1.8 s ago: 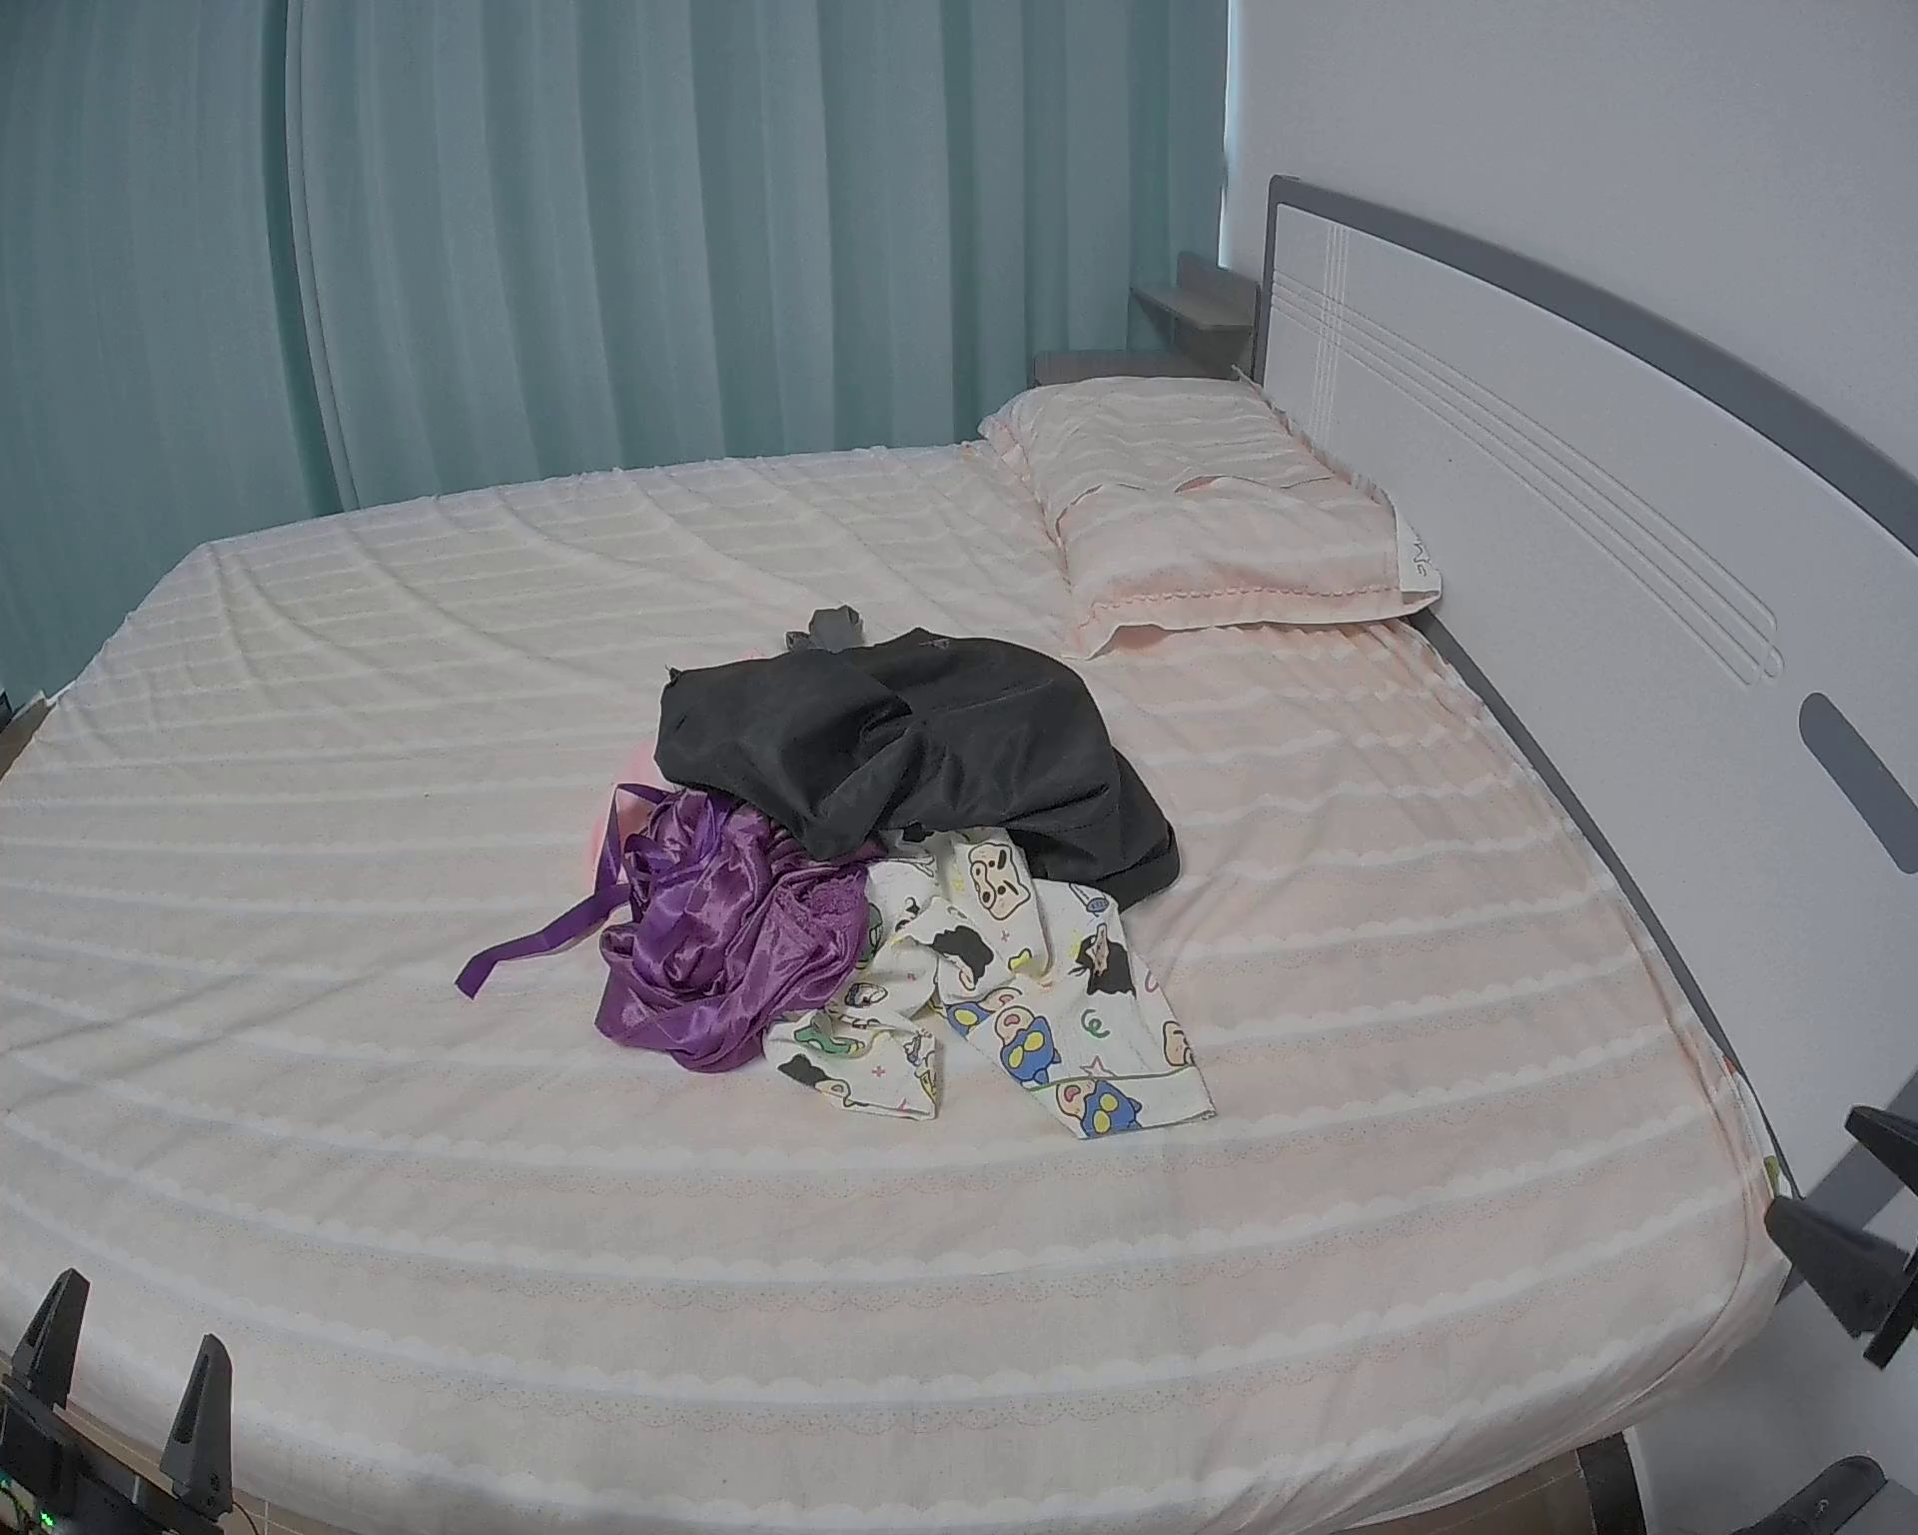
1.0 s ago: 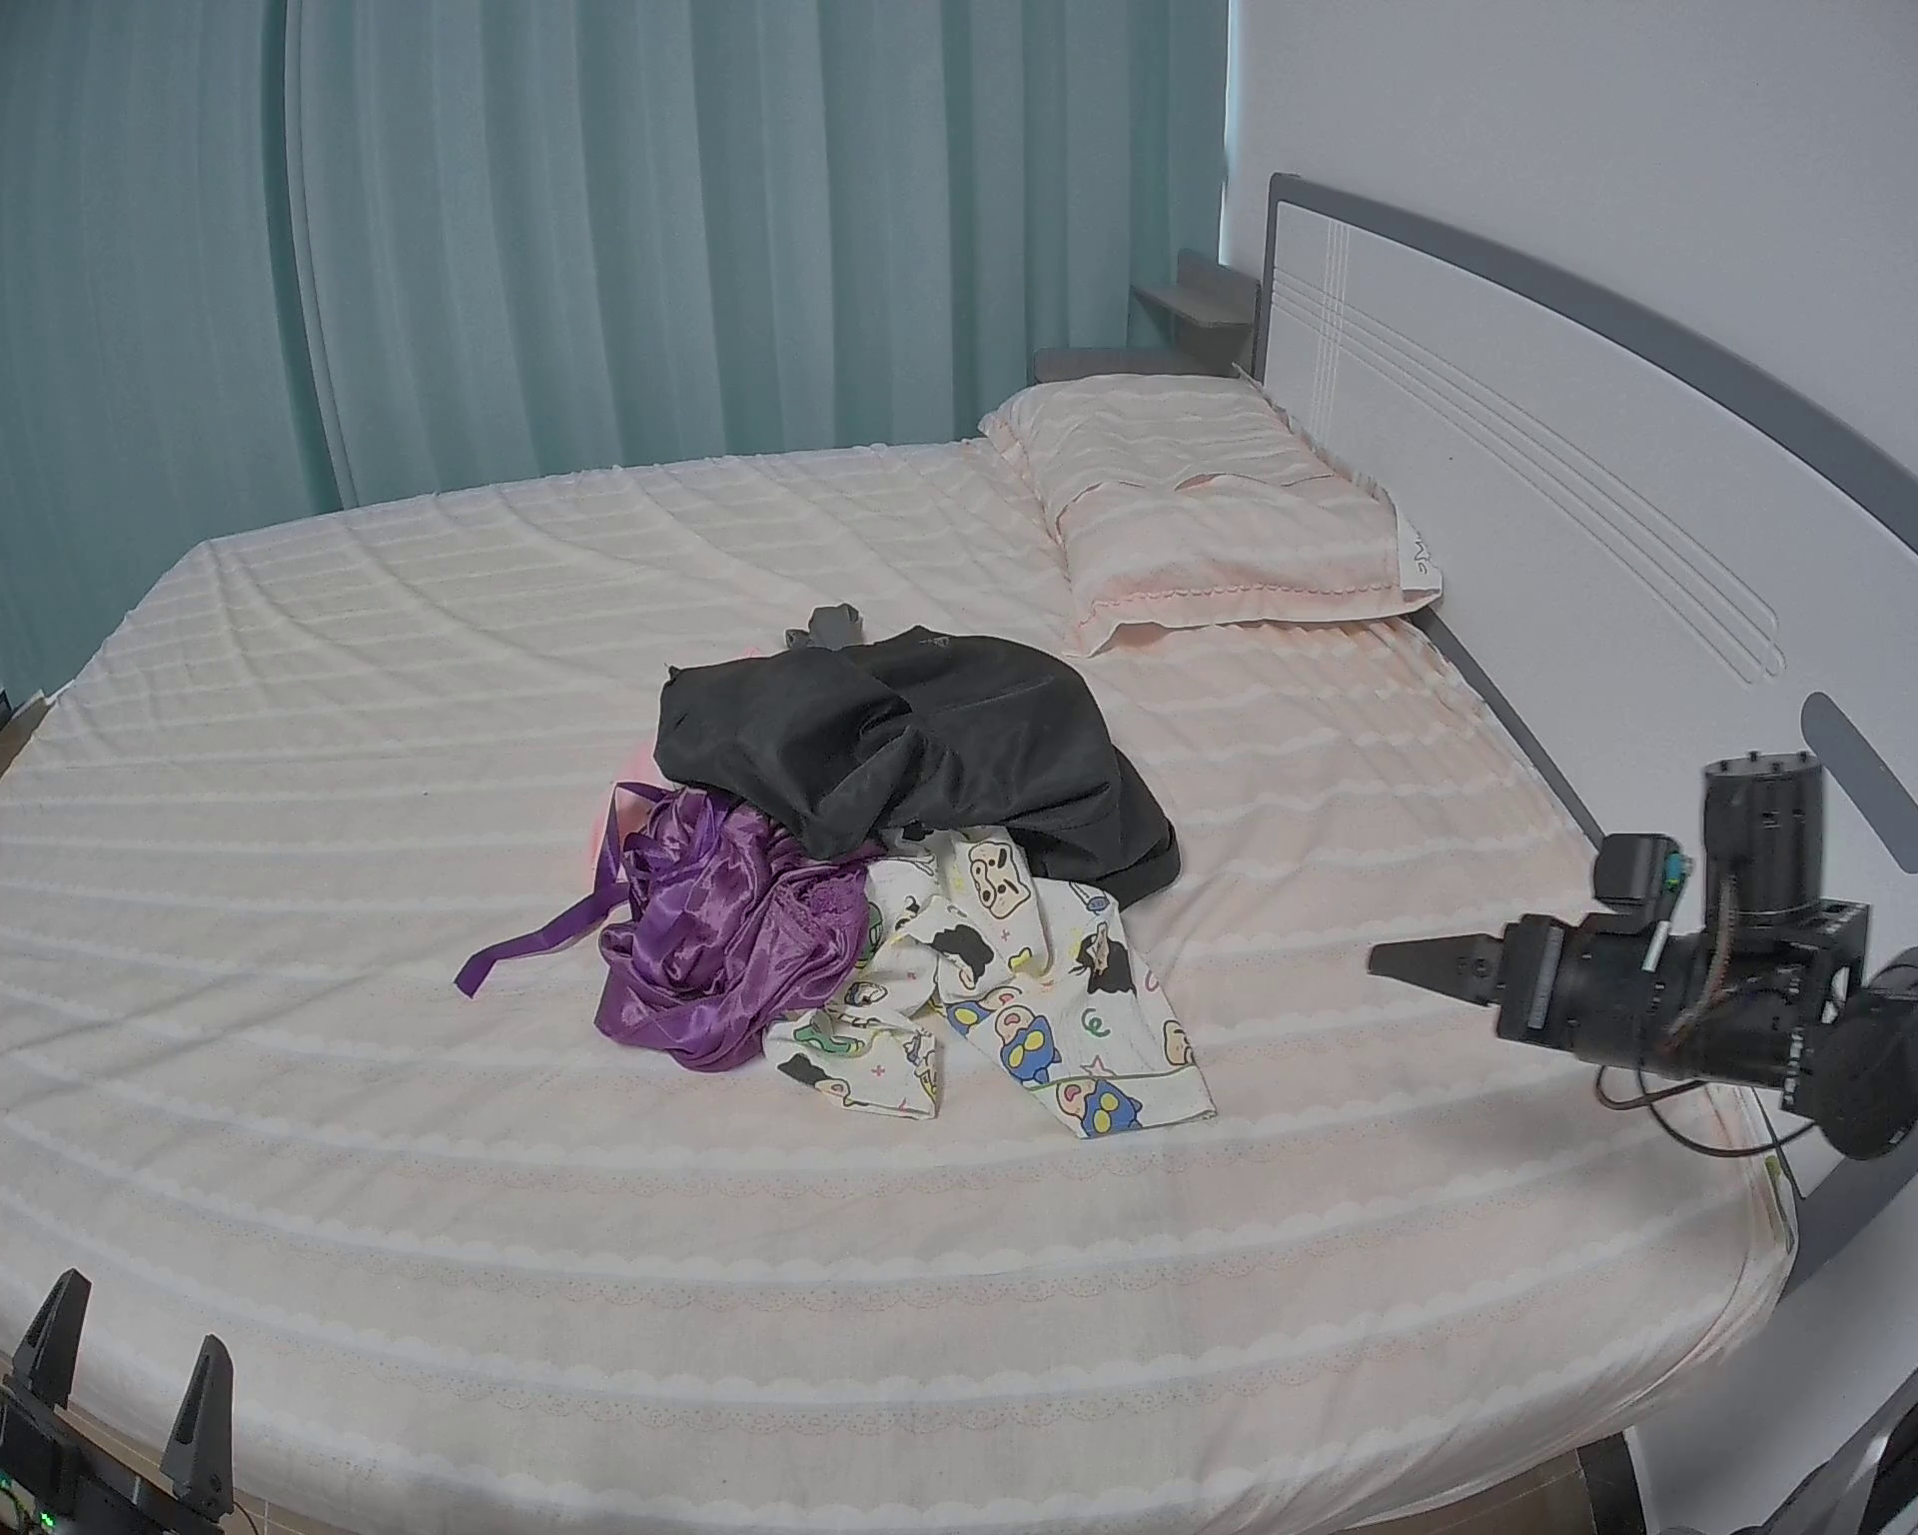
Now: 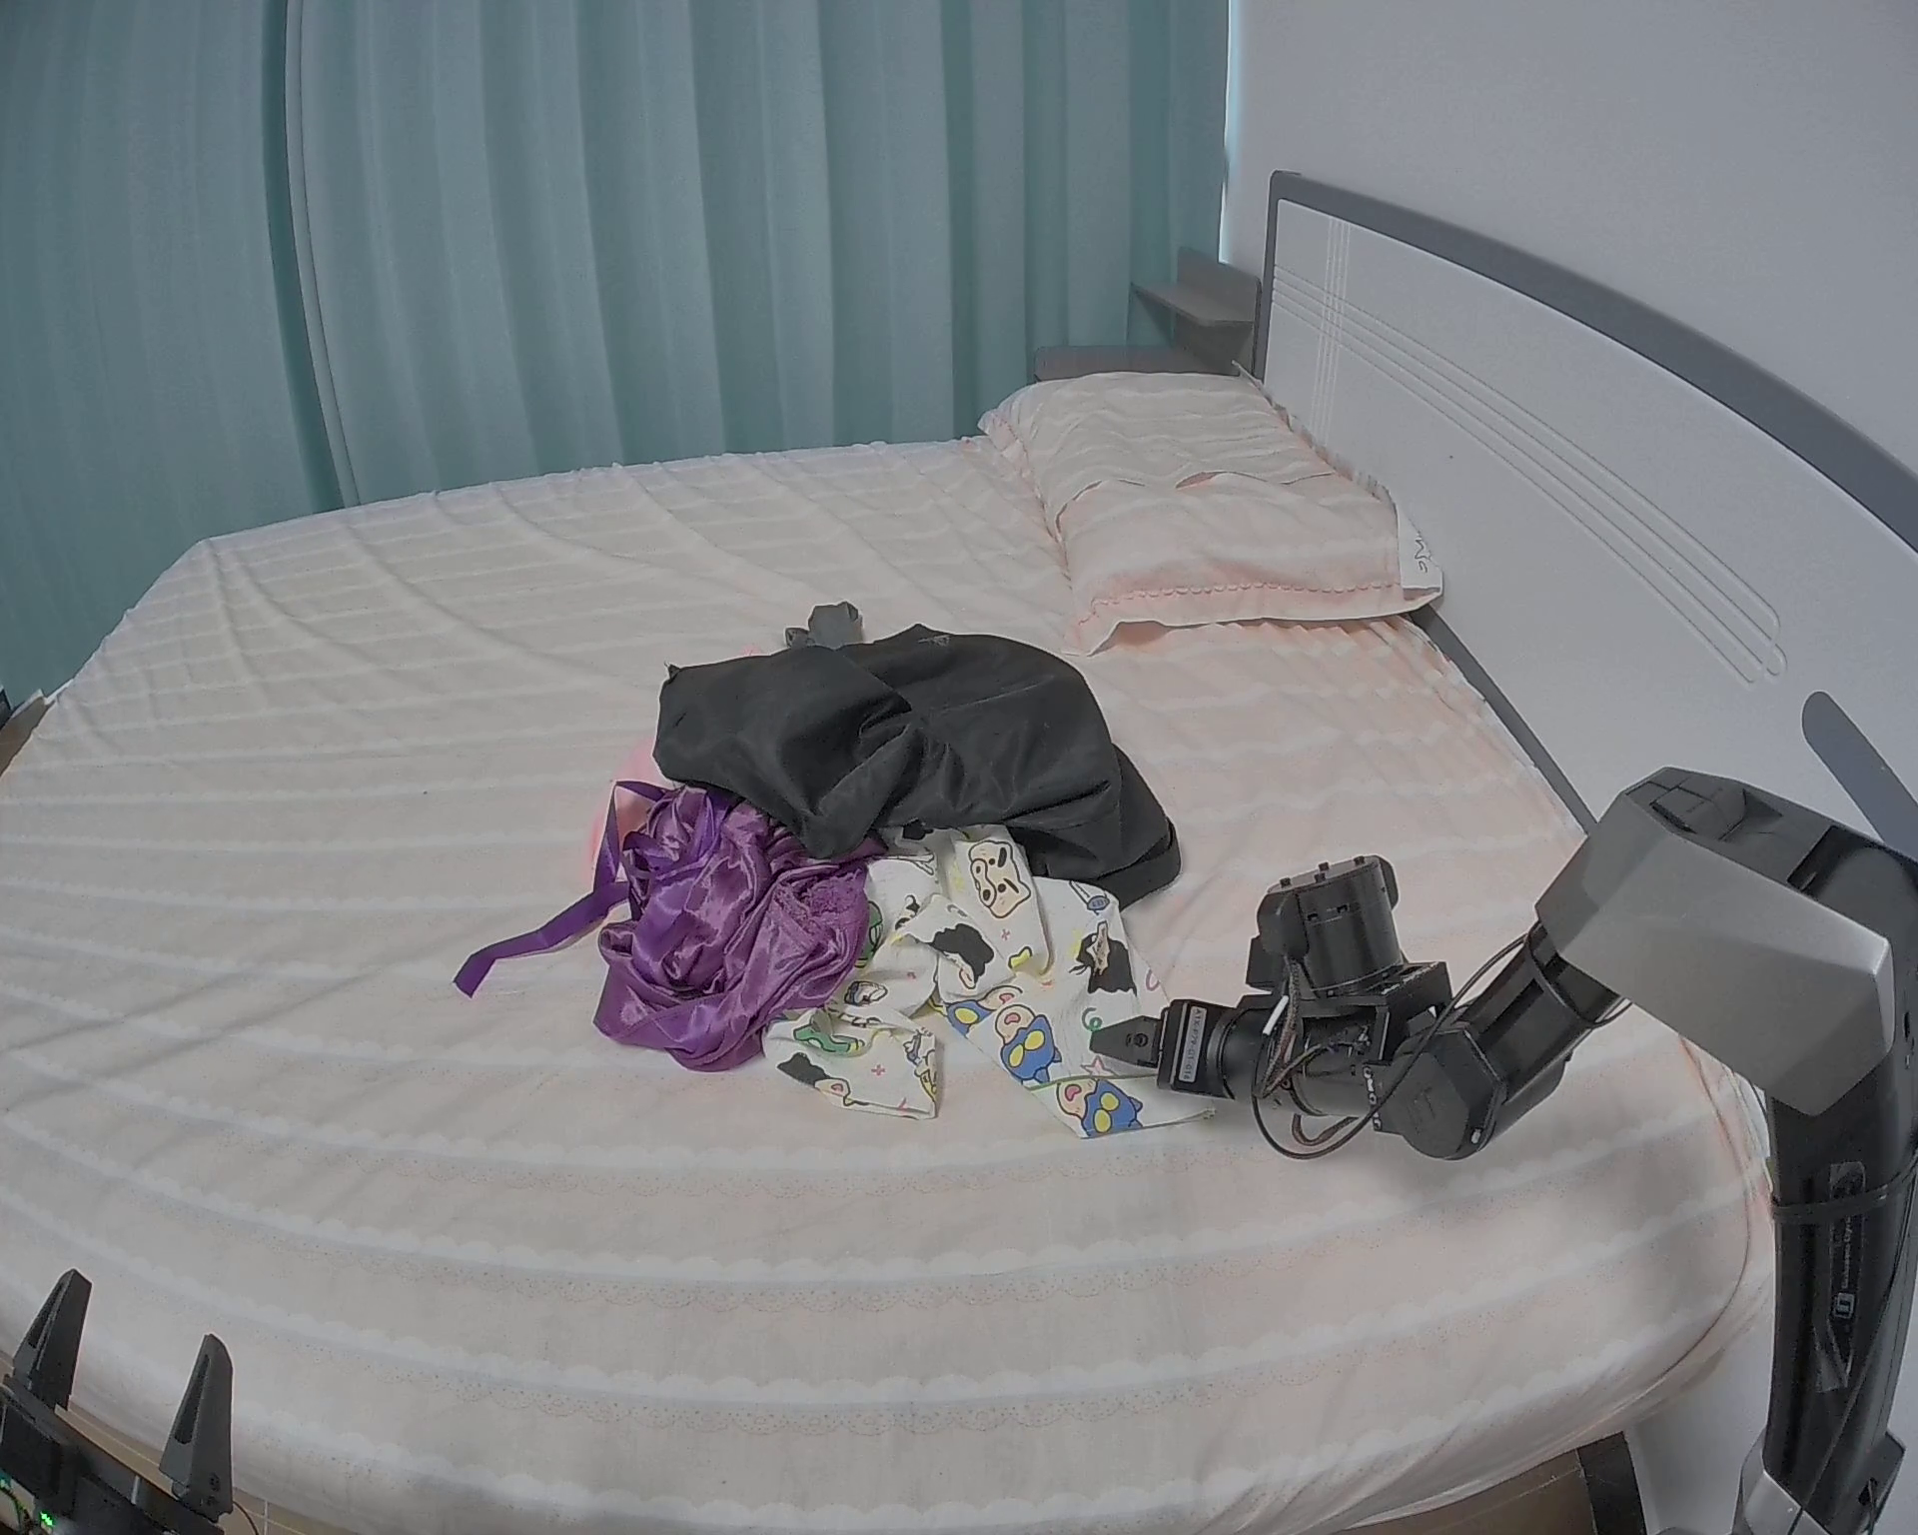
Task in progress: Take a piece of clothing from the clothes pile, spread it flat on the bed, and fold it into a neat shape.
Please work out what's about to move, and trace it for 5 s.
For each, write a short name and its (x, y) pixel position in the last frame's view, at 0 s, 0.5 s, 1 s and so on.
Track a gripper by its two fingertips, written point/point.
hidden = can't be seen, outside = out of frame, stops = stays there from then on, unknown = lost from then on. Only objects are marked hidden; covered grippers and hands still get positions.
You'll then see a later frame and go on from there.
white cartoon-print pajama shirt: (983, 953) (983, 953) (985, 953) (1002, 975) (1041, 1009) (1078, 1043) (1099, 1066) (1103, 1077) (1112, 1093) (1163, 1092) (1193, 989)
purple satin garment: (716, 923) (716, 923) (716, 923) (716, 929) (719, 944) (722, 959) stops
robot's left gripper: (82, 1277)/(213, 1339) (82, 1277)/(213, 1339) (82, 1277)/(213, 1339) (82, 1276)/(214, 1340) (76, 1267)/(213, 1339) (151, 1143)/(283, 1272) (484, 1090)/(636, 1210) (840, 1176)/(1022, 1273) (892, 1184)/(1078, 1241) (875, 1102)/(1054, 1112) (792, 1099)/(960, 1100)
robot's right gripper: (1102, 1037)/(1219, 1059) (1020, 1067)/(1143, 1069) (1083, 1059)/(1093, 1059) (1149, 1091)/(1160, 1091) (1280, 1125)/(1288, 1124) (1340, 1122)/(1345, 1119) (1379, 1117)/(1381, 1112) (1399, 1112)/(1399, 1106) (1391, 1086)/(1391, 1079) (1418, 1014)/(1414, 1006) (1420, 712)/(1416, 713)

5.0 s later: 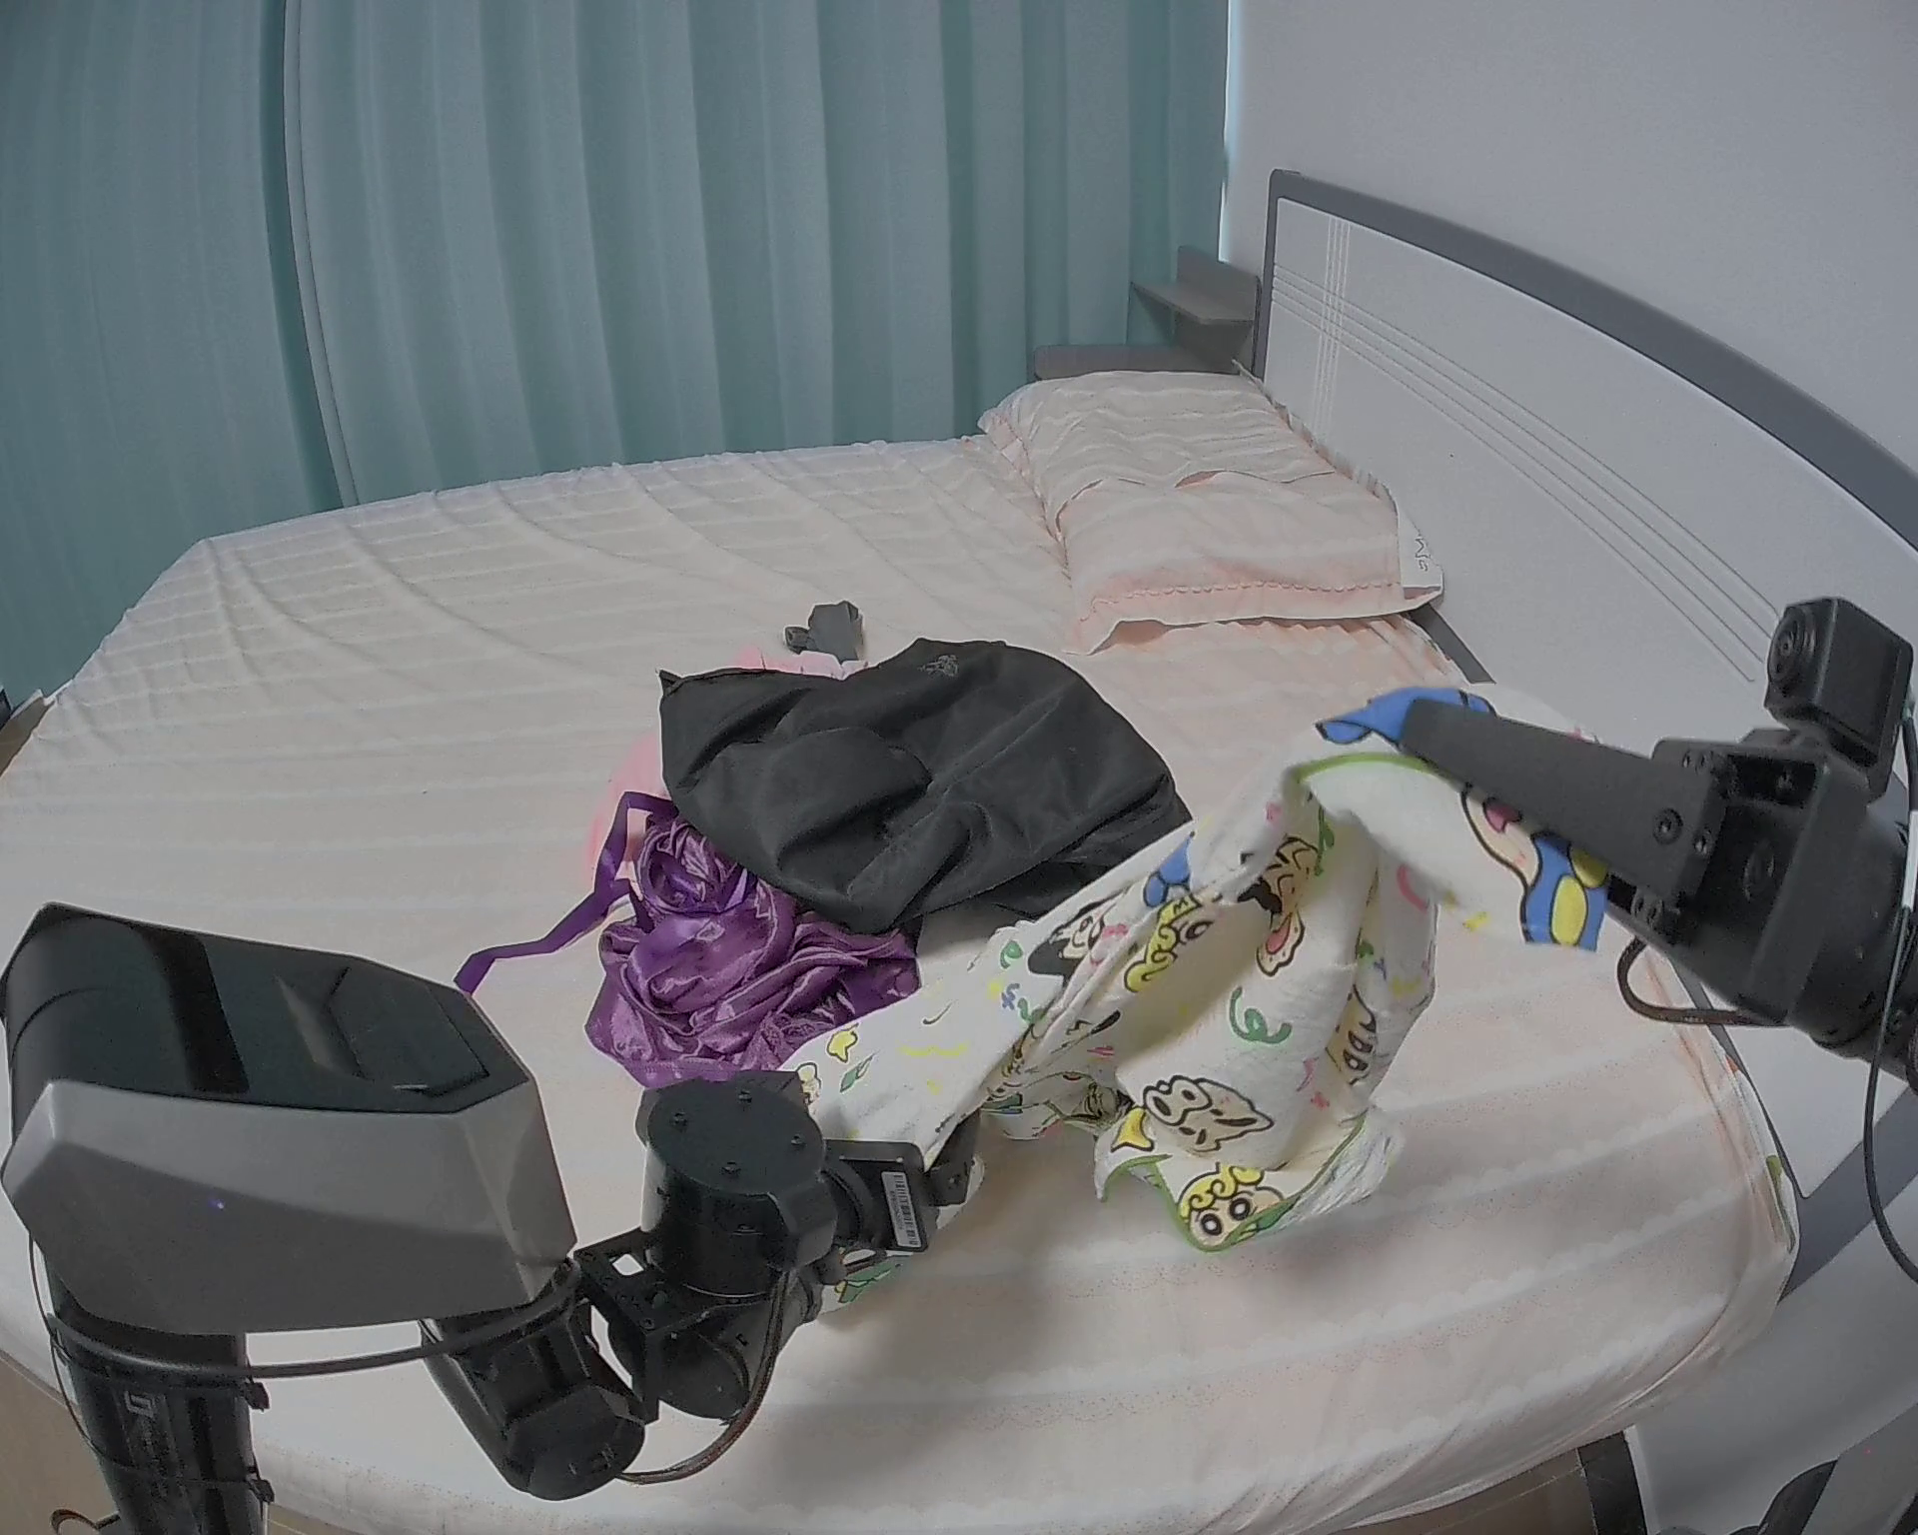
white cartoon-print pajama shirt: (1193, 989) (1157, 986) (1139, 1034) (1123, 1054) (1106, 1074) (1100, 1084) (1087, 1074) (1064, 935) (1043, 1076) (1051, 1128) (1049, 1128)
robot's left gripper: (792, 1099)/(960, 1100) (628, 1099)/(796, 1120) (598, 1176)/(760, 1239) (732, 1218)/(890, 1262) (791, 1287)/(925, 1325) (803, 1331)/(814, 1335) (743, 1106)/(754, 1107) (614, 760)/(625, 757) (608, 956)/(619, 955) (644, 1078)/(656, 1078) (640, 1094)/(651, 1093)
robot's right gripper: (1420, 712)/(1416, 713) (1379, 661)/(1379, 664) (1359, 711)/(1361, 714) (1335, 763)/(1337, 766) (1315, 789)/(1318, 792) (1322, 809)/(1325, 811) (1345, 848)/(1348, 851) (1484, 595)/(1485, 602) (1434, 826)/(1435, 831) (1388, 949)/(1391, 954) (1401, 969)/(1404, 973)

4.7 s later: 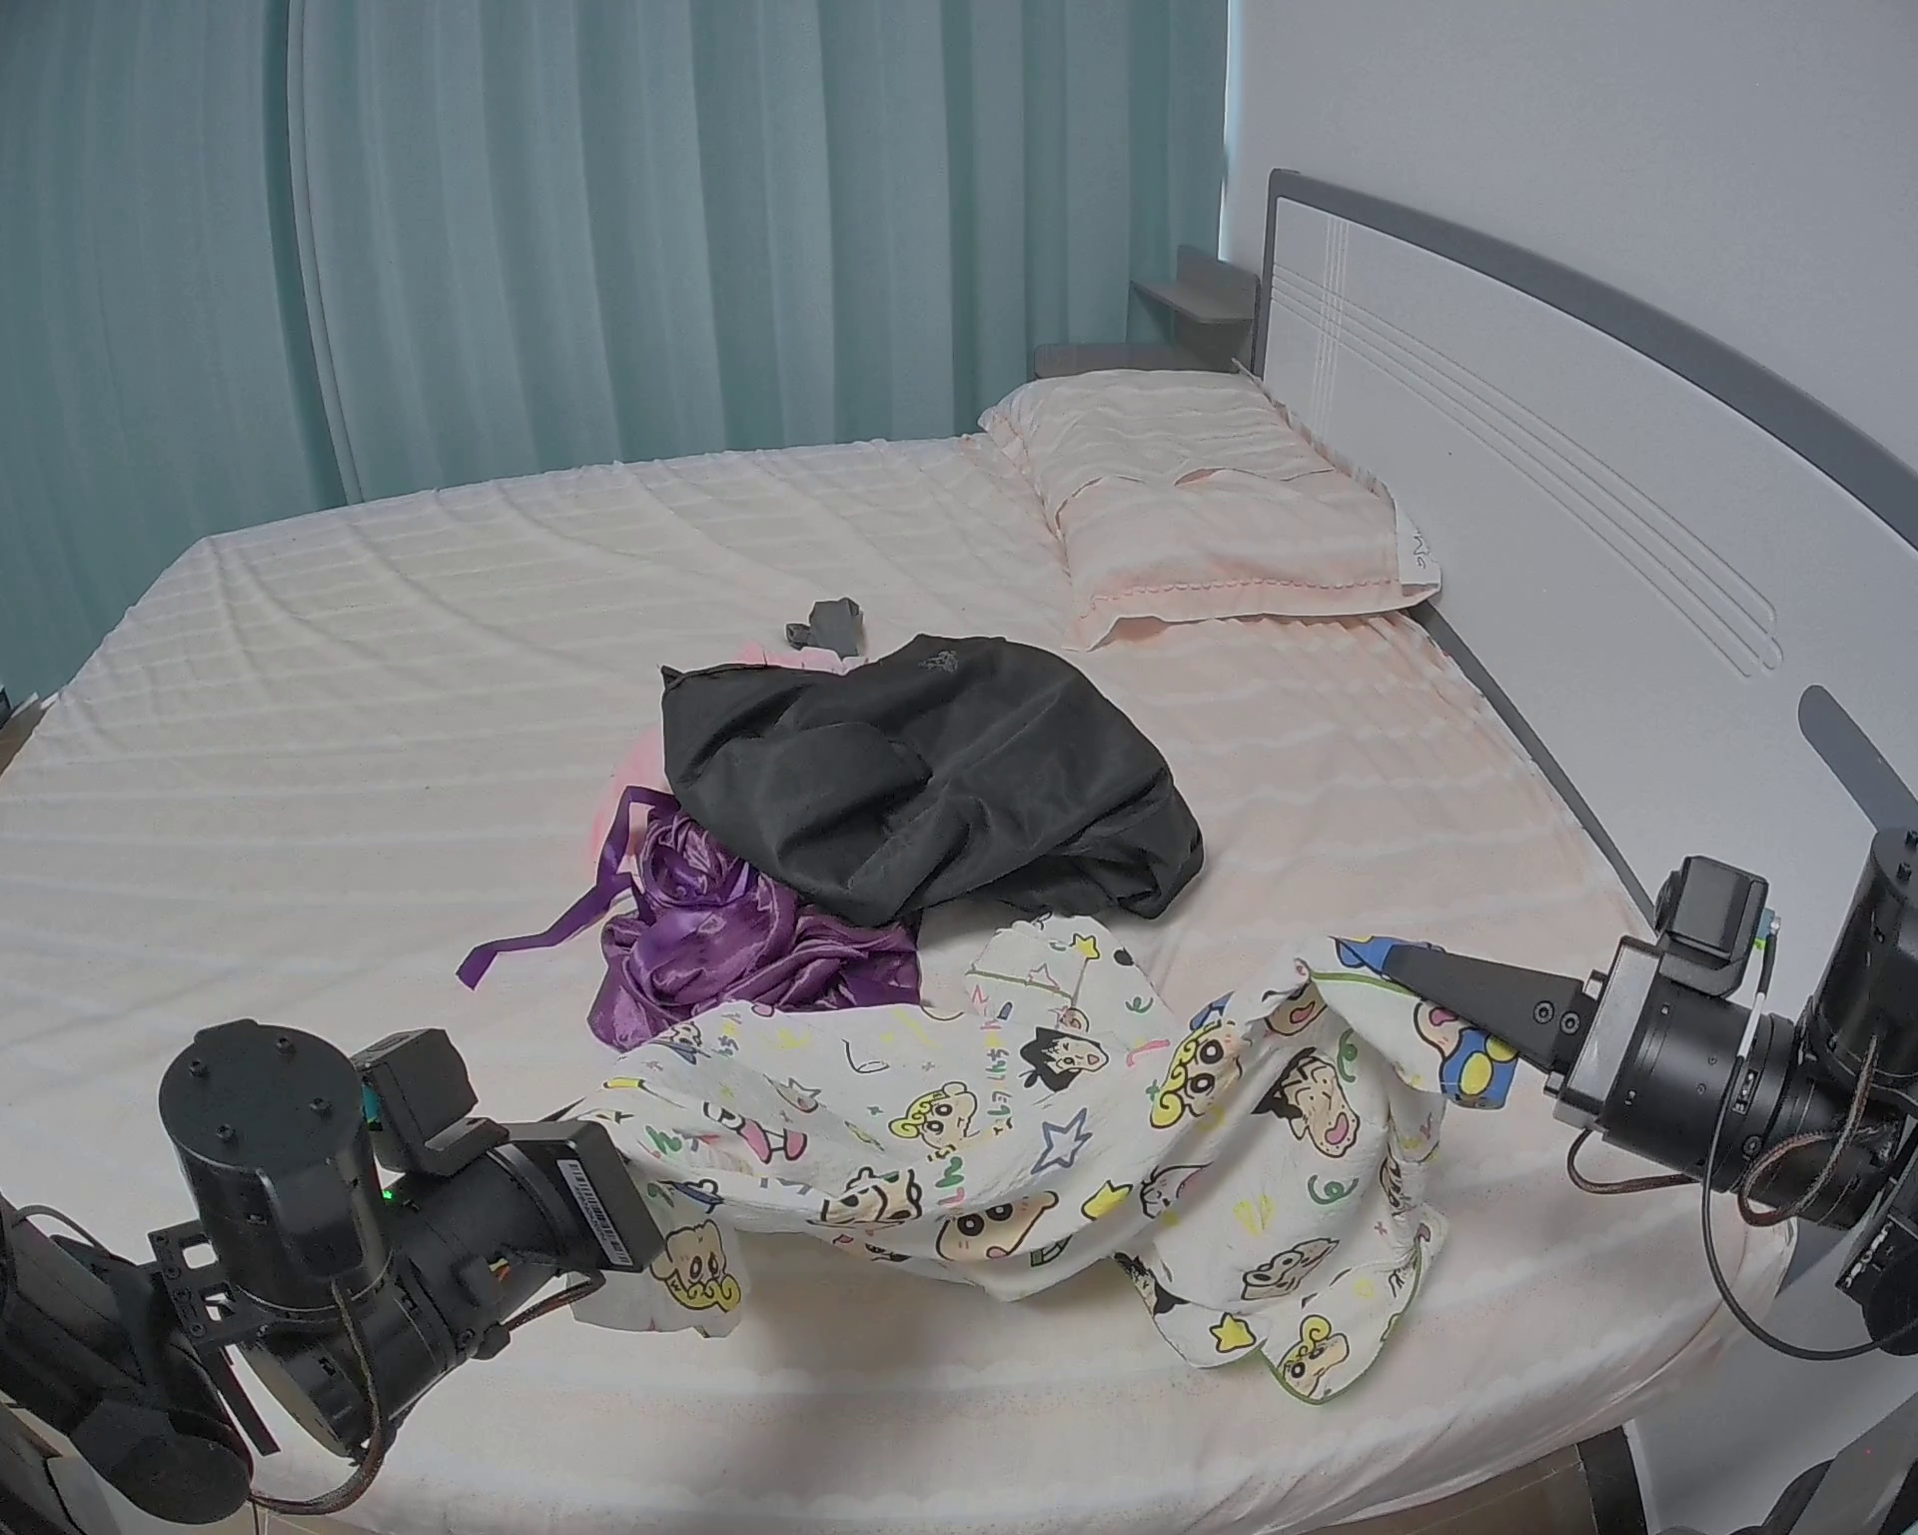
white cartoon-print pajama shirt: (1055, 1148) (1044, 1114) (1034, 1079) (1050, 1090) (1067, 1100) (1079, 1121) (1079, 1139) (1079, 1151) (1079, 1163) (1084, 1157) (1089, 1151)
black garment: (935, 777) (933, 750) (932, 723) (1031, 723) (1130, 723) (1238, 720) (1337, 723) (1425, 721) (1513, 720) (1538, 703) (1563, 687)
purple satin garment: (737, 962) (743, 923) (749, 884) (863, 883) (977, 881) (1106, 878) (1223, 878) (1328, 868) (1433, 857) (1465, 836) (1497, 815)
robot's left gripper: (643, 1088)/(655, 1087) (636, 1091)/(647, 1089) (618, 1081)/(629, 1080) (608, 1065)/(619, 1064) (603, 1057)/(614, 1056) (592, 1044)/(603, 1042) (595, 1045)/(606, 1044) (595, 1043)/(605, 1042) (594, 1043)/(605, 1042) (593, 1038)/(604, 1037) (605, 1054)/(616, 1053)
robot's right gripper: (1395, 958)/(1399, 962) (1405, 965)/(1408, 969) (1424, 949)/(1426, 953) (1440, 930)/(1441, 935) (1440, 927)/(1442, 931) (1444, 909)/(1446, 914) (1449, 900)/(1450, 905) (1447, 902)/(1449, 907) (1443, 908)/(1445, 913) (1448, 909)/(1450, 915) (1485, 935)/(1485, 939)

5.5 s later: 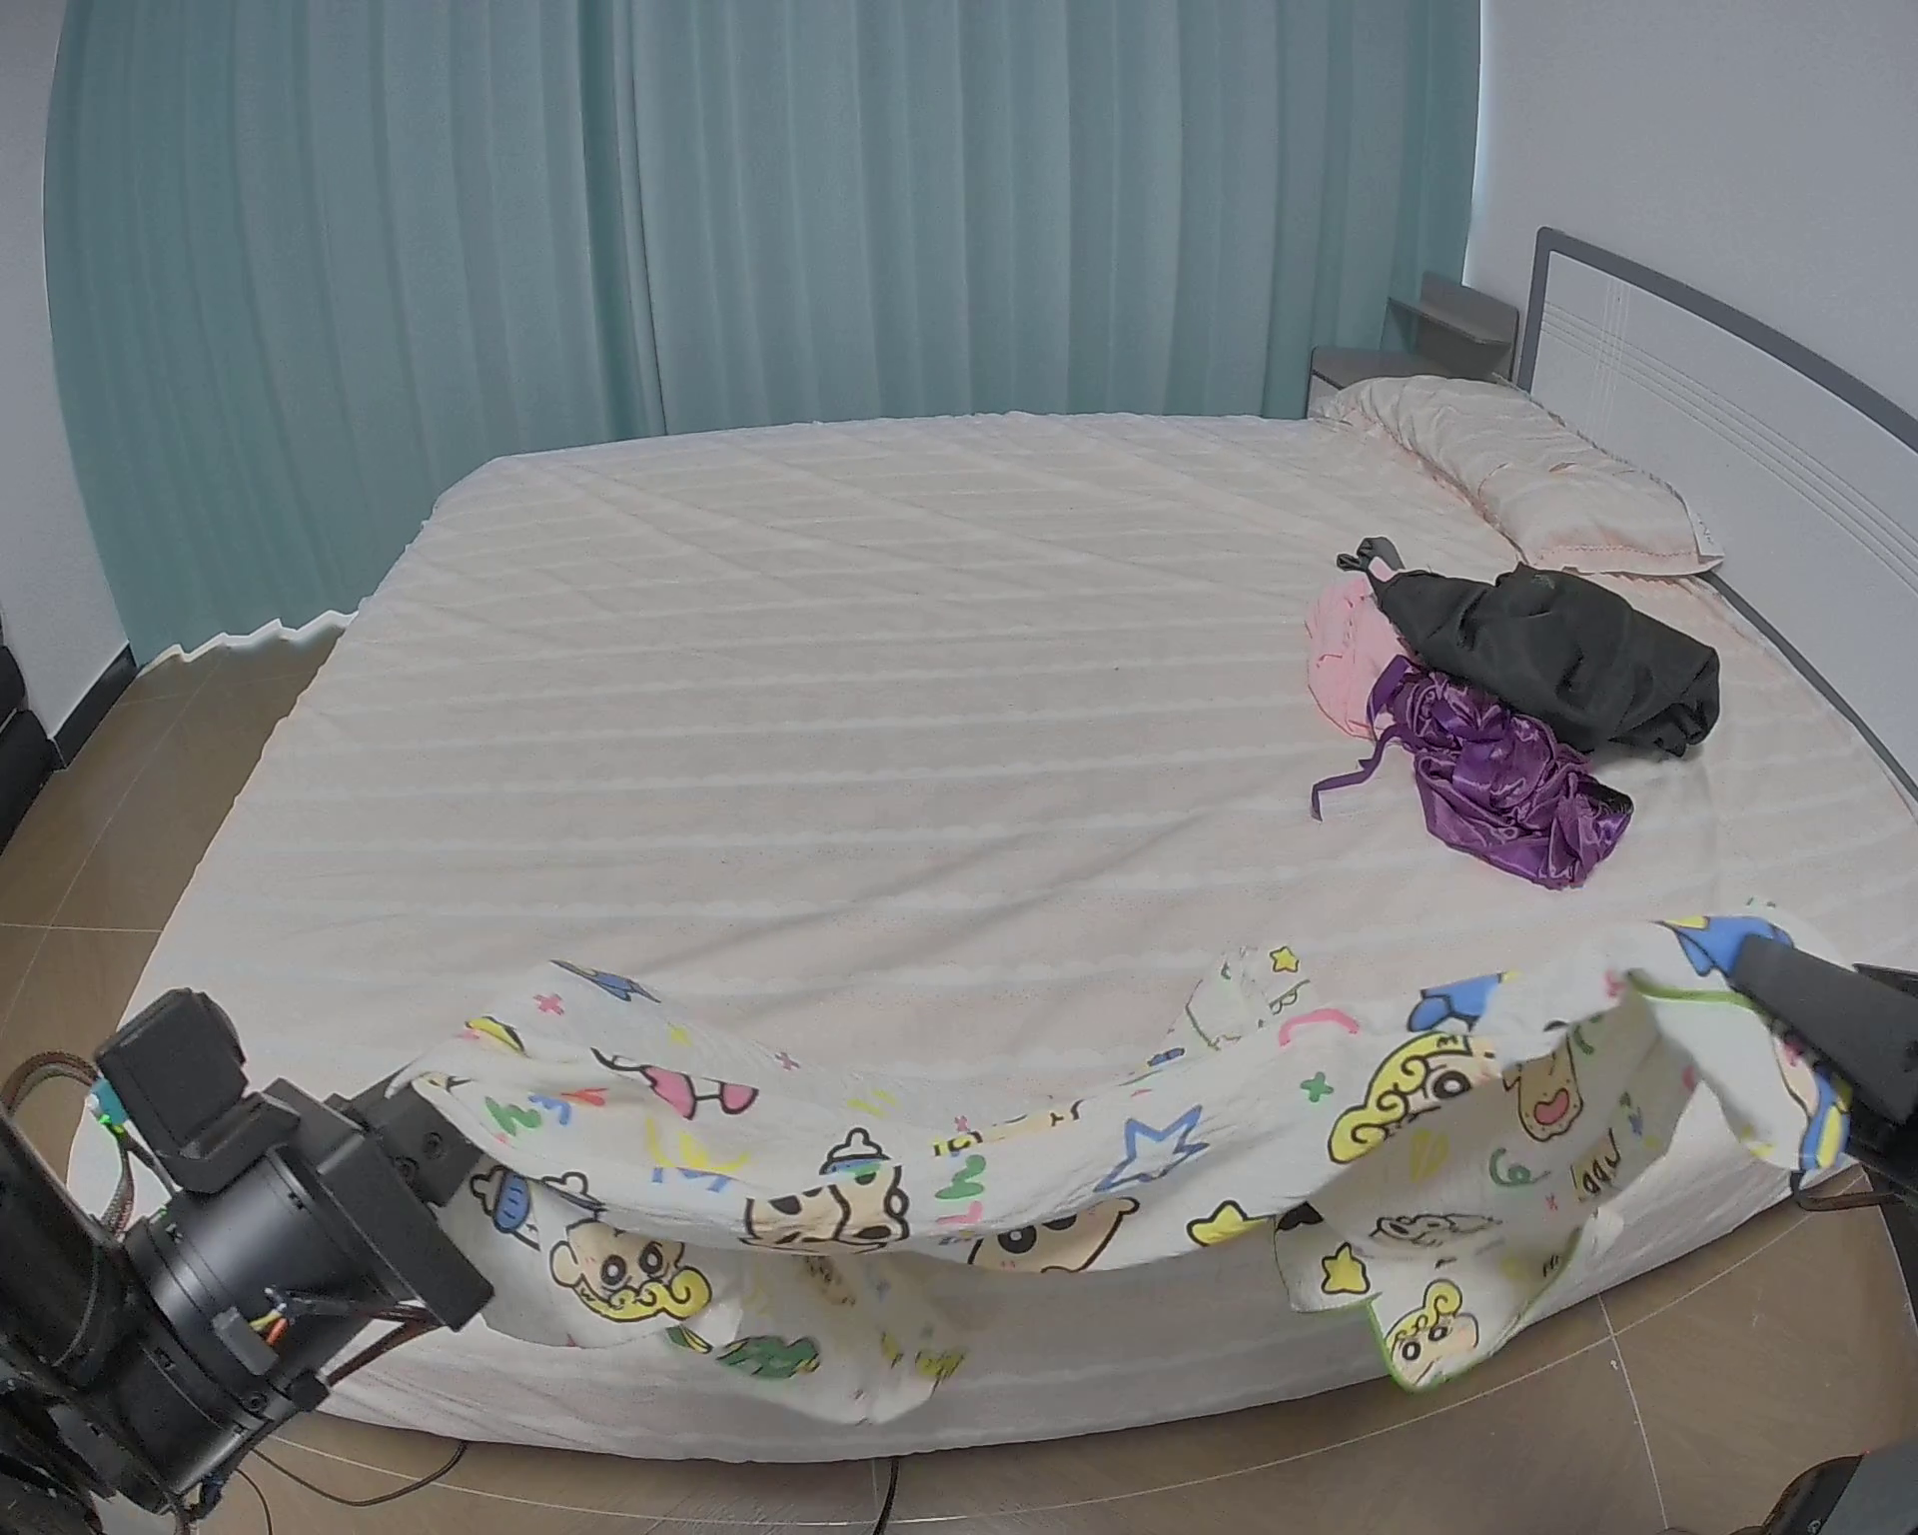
white cartoon-print pajama shirt: (1124, 1160) (1171, 1094) (1150, 1031) (1105, 1038) (1081, 1087) (1049, 1141) (1030, 1155) (1013, 1160) stops
black garment: (1552, 657) (1550, 652) (1554, 656) (1577, 688) (1606, 732) (1621, 747) stops
purple satin garment: (1492, 777) (1490, 772) hidden (1516, 818) (1555, 883) (1570, 907) stops
robot's left gripper: (550, 1008)/(561, 1009) (441, 879)/(449, 878) (563, 846)/(574, 842) (642, 821)/(653, 817) (692, 864)/(702, 860) (702, 921)/(725, 911) (604, 932)/(718, 867) (555, 923)/(665, 866) (493, 918)/(596, 858) (490, 968)/(593, 904) (482, 1011)/(585, 943)
robot's right gripper: (1744, 945)/(1730, 943) (1915, 654)/(1896, 658) (1624, 555)/(1619, 564) (1490, 539)/(1490, 548) (1415, 586)/(1418, 595) (1343, 683)/(1353, 700) (1293, 659)/(1340, 760) (1296, 696)/(1340, 797) (1271, 701)/(1316, 807) (1308, 701)/(1342, 816) (1275, 823)/(1344, 920)

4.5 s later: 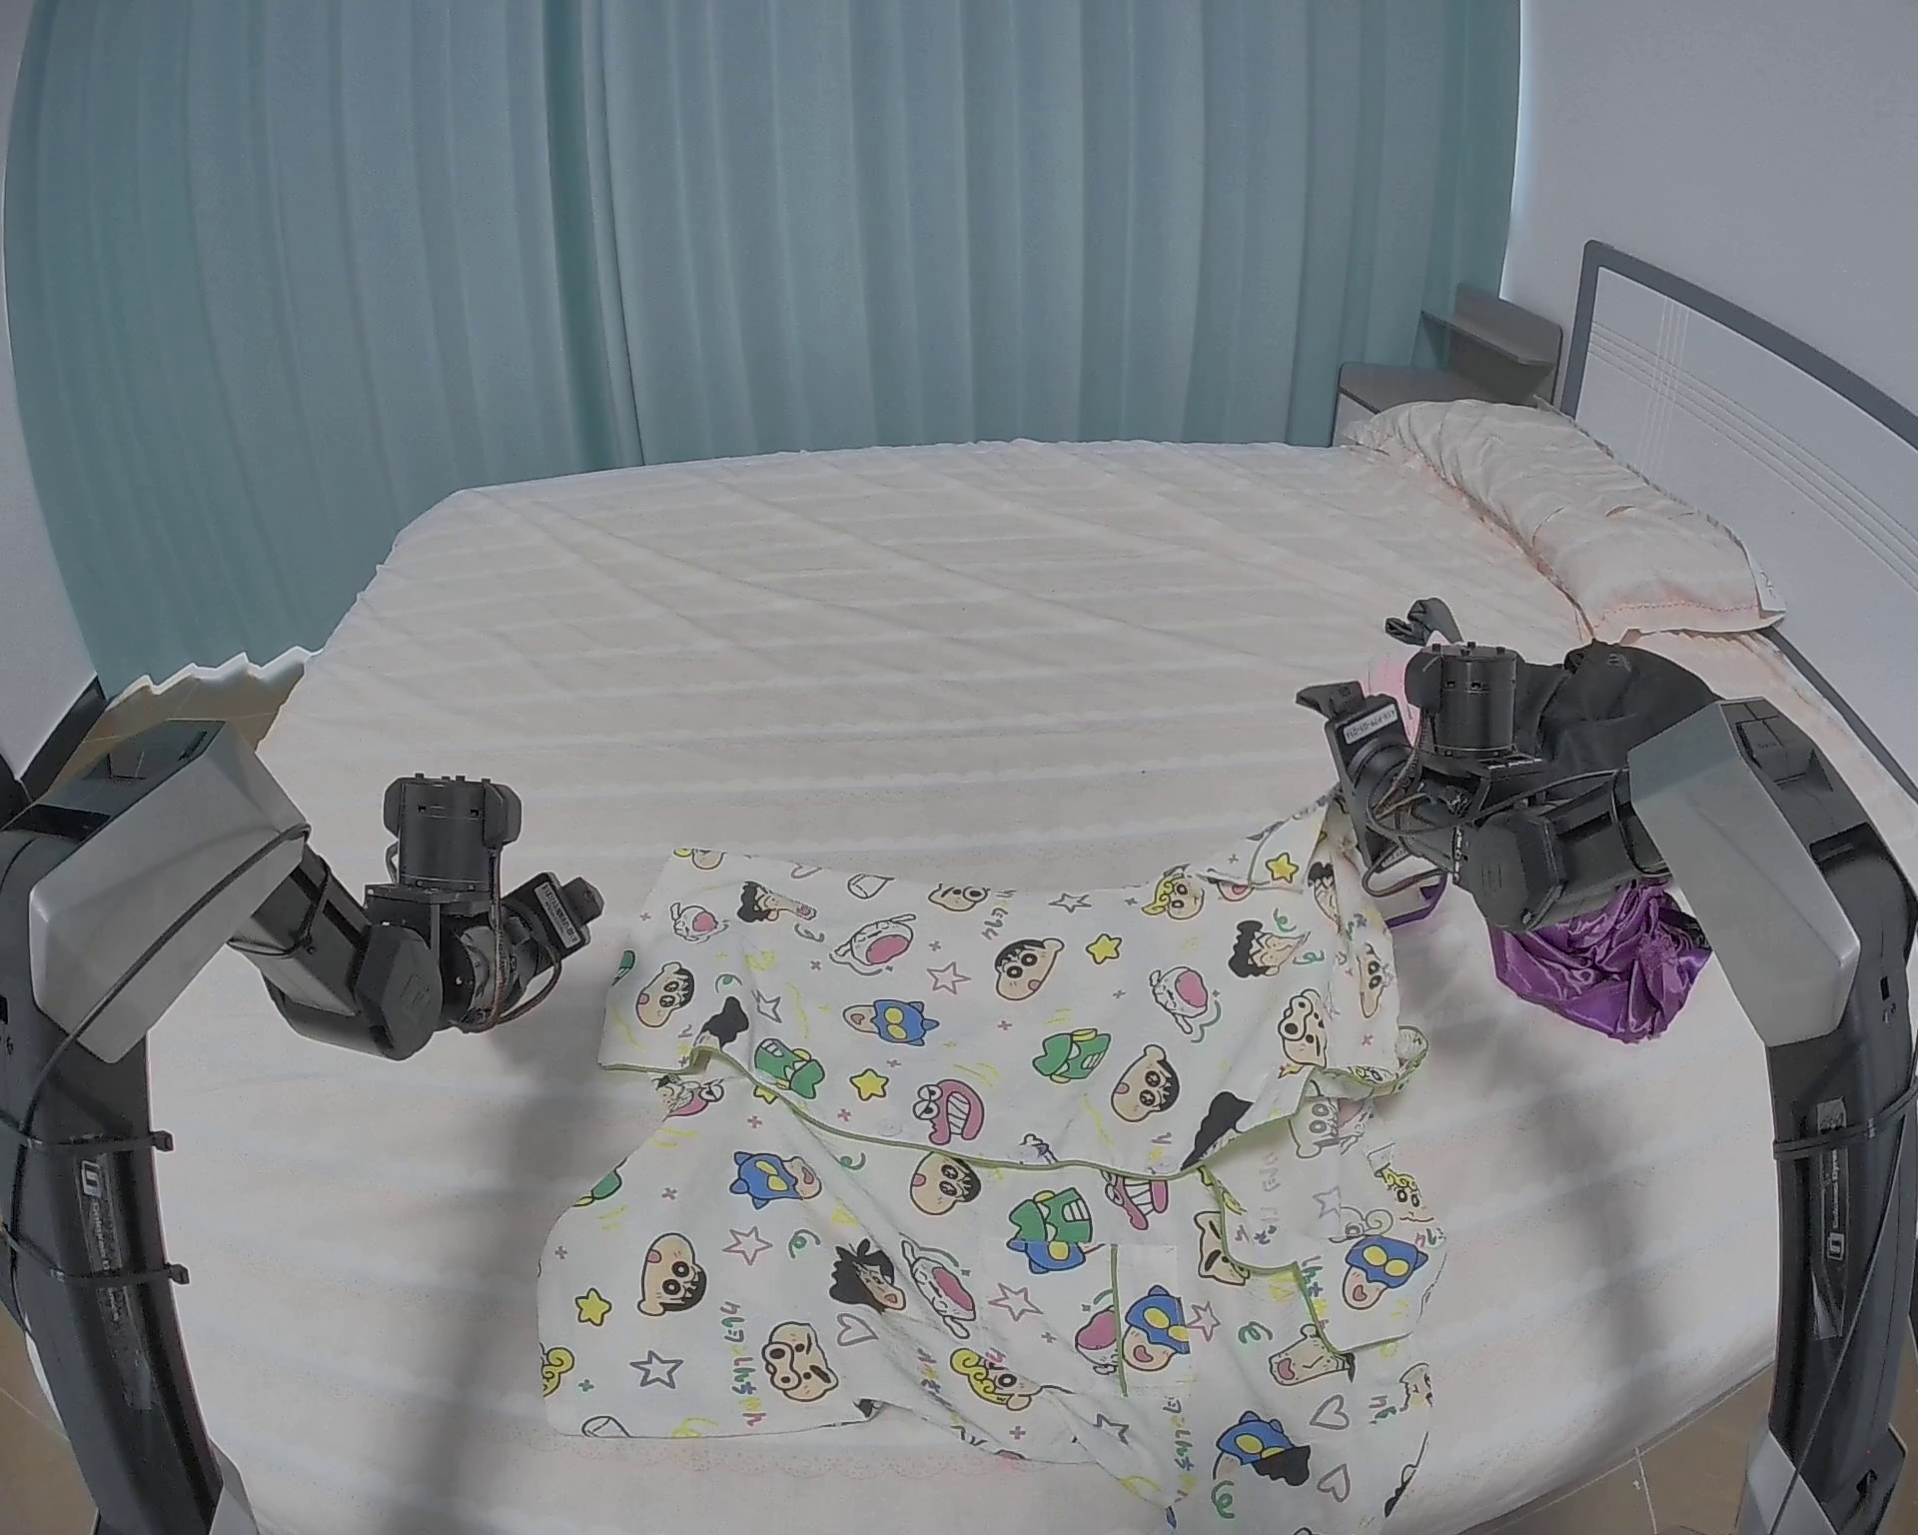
robot's left gripper: (490, 968)/(593, 904) (482, 1011)/(585, 943) (485, 1034)/(576, 943) (497, 1048)/(589, 957) (499, 1061)/(589, 969) (500, 1069)/(592, 978) (505, 1076)/(598, 985) (506, 1077)/(598, 986) (506, 1076)/(598, 985) (522, 1086)/(620, 997) (543, 1096)/(649, 1012)
robot's right gripper: (1308, 701)/(1342, 816) (1275, 823)/(1344, 920) (1247, 769)/(1314, 873) (1320, 833)/(1403, 927) (1318, 799)/(1408, 895) (1207, 821)/(1294, 914) (1184, 837)/(1264, 929) (1201, 688)/(1263, 785) (1224, 779)/(1300, 864) (1334, 886)/(1427, 975) (1377, 1004)/(1473, 1091)

